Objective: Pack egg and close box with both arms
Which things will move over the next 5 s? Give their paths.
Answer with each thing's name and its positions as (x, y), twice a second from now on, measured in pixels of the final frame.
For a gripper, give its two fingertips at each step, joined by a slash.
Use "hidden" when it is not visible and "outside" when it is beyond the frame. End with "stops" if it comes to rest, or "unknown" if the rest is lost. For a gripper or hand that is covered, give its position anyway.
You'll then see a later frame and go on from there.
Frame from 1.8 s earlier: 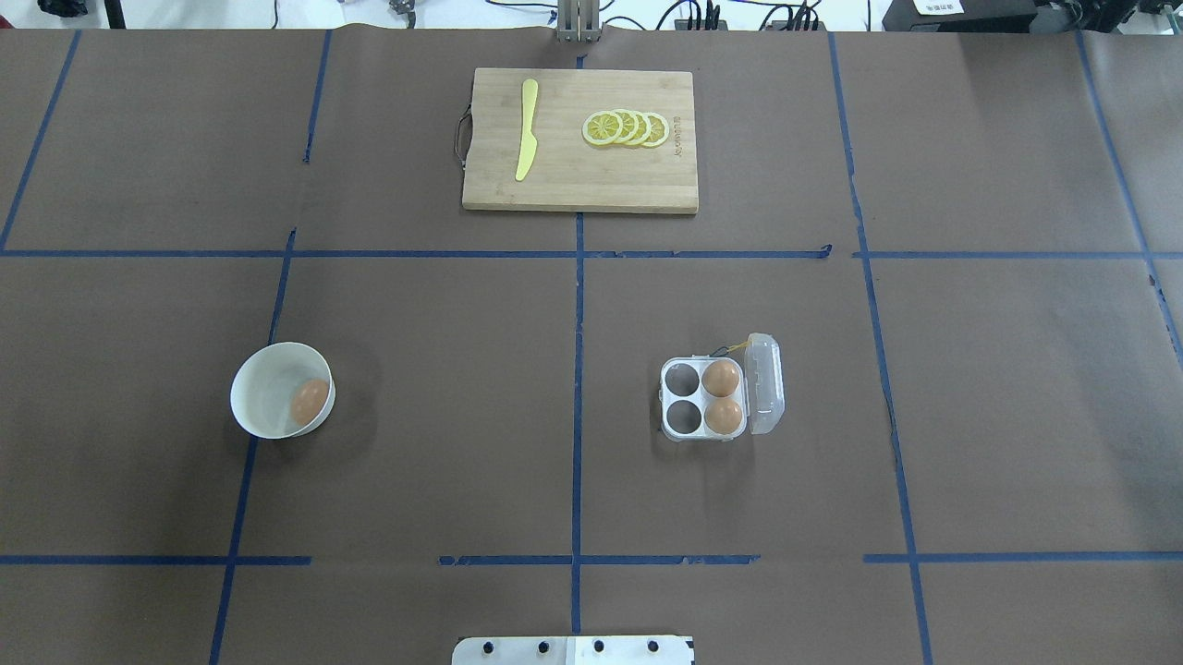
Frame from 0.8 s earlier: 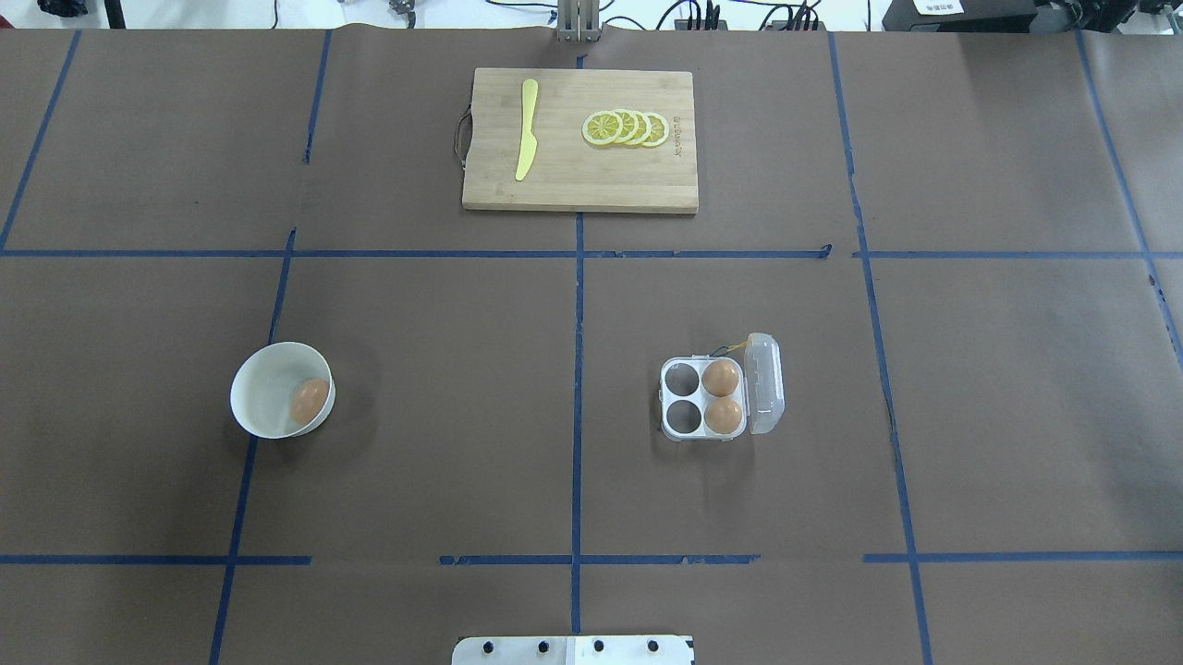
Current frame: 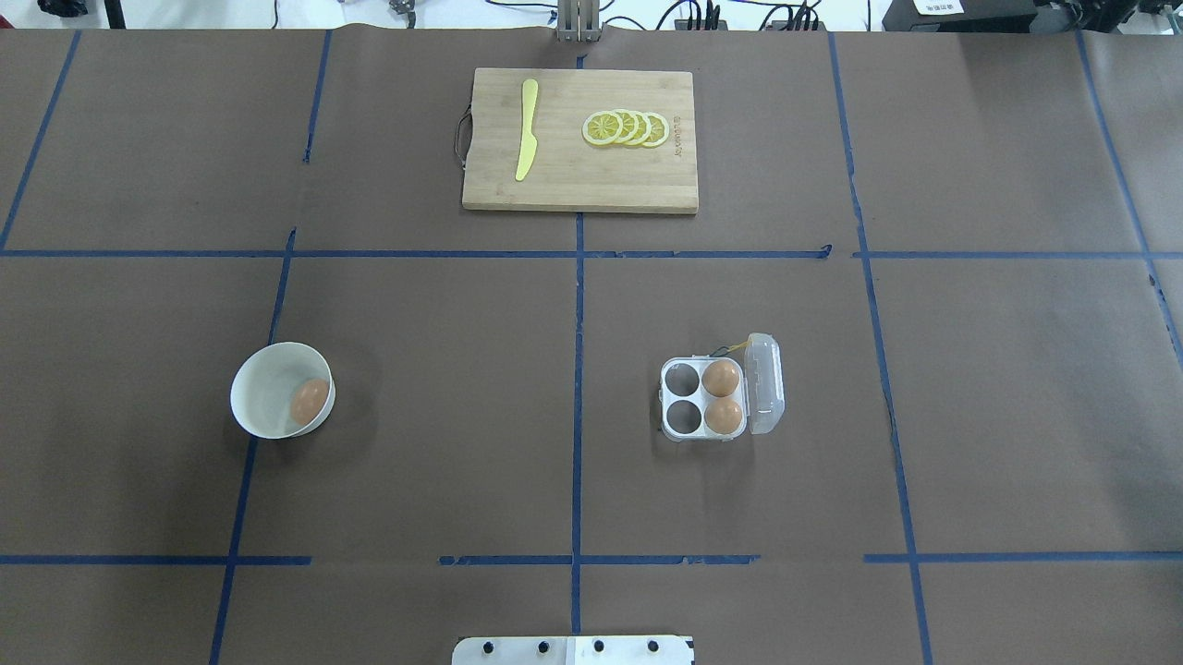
robot's left gripper: outside outside outside outside (75, 279)/(130, 306) (196, 331)/(237, 358) (250, 355)/(285, 374) (272, 377)/(303, 391) (287, 391)/(317, 405) stops

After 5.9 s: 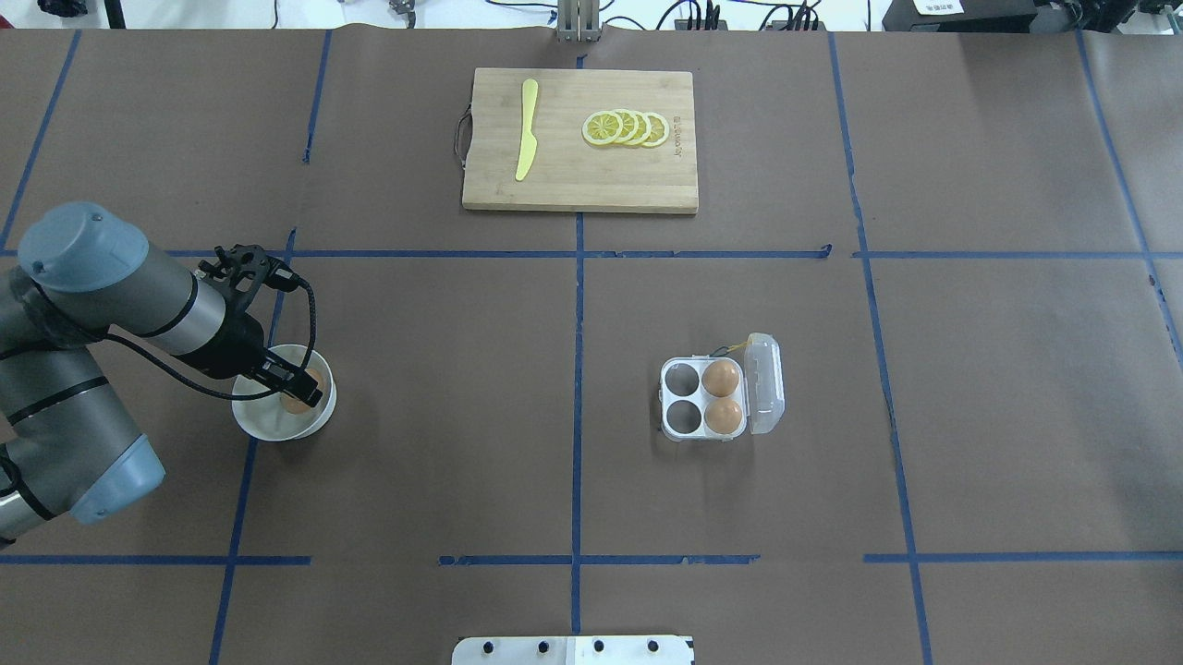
brown egg: (301, 392) (298, 391) (291, 385) (335, 373) (456, 364) (522, 376) (615, 384) (680, 387) (691, 404) (685, 417) (684, 417)
robot's left gripper: (292, 387)/(317, 399) (291, 385)/(316, 398) (270, 383)/(295, 396) (314, 364)/(340, 376) (444, 357)/(473, 365) (500, 371)/(531, 378) (603, 377)/(637, 382) (662, 380)/(697, 385) (673, 392)/(709, 397) (660, 392)/(720, 400) (646, 382)/(711, 390)
robot's right gripper: outside outside outside outside outside outside outside outside outside outside (1166, 318)/outside

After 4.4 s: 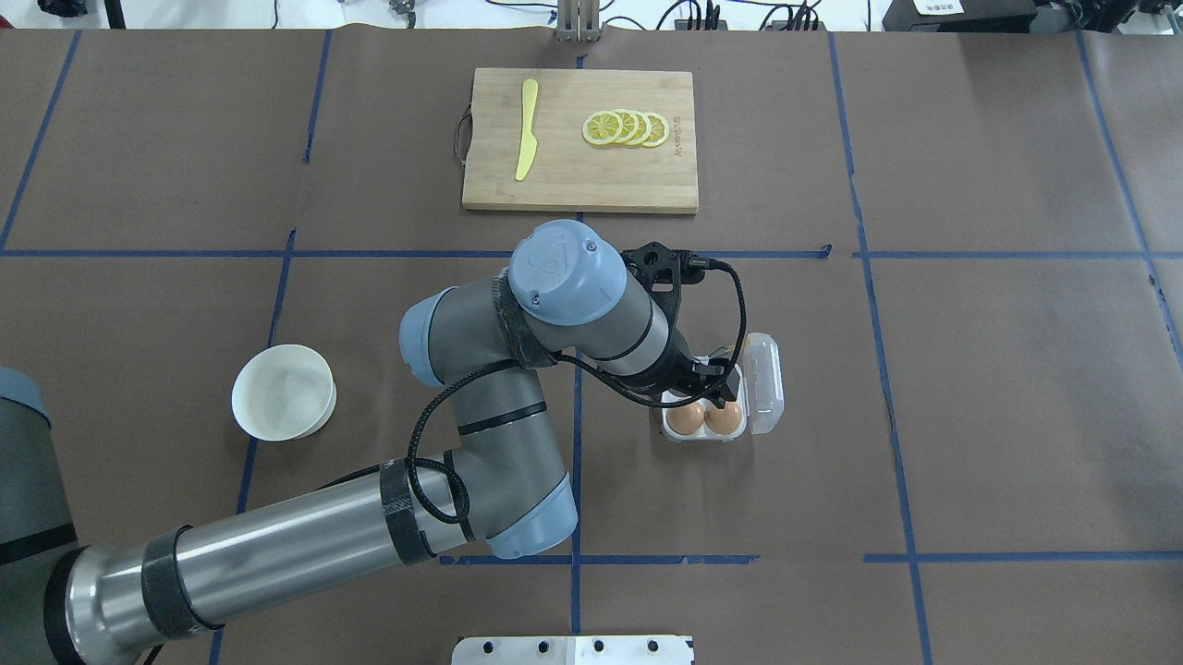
brown egg: (686, 417) (684, 417) (684, 417) (662, 419) (647, 418) stops
clear plastic egg box: (721, 393) (721, 393) (721, 393) (688, 400) (666, 401) stops
robot's left gripper: (667, 394)/(716, 400) (654, 388)/(719, 396) (575, 360)/(634, 371) (473, 312)/(526, 329) (410, 266)/(460, 285) (313, 202)/(366, 225) (86, 154)/(139, 193) outside outside outside outside
robot's right gripper: outside outside (1008, 325)/(1070, 334) (707, 364)/(769, 385) (582, 346)/(652, 376) (682, 284)/(752, 317) (922, 247)/(995, 262) outside outside outside outside

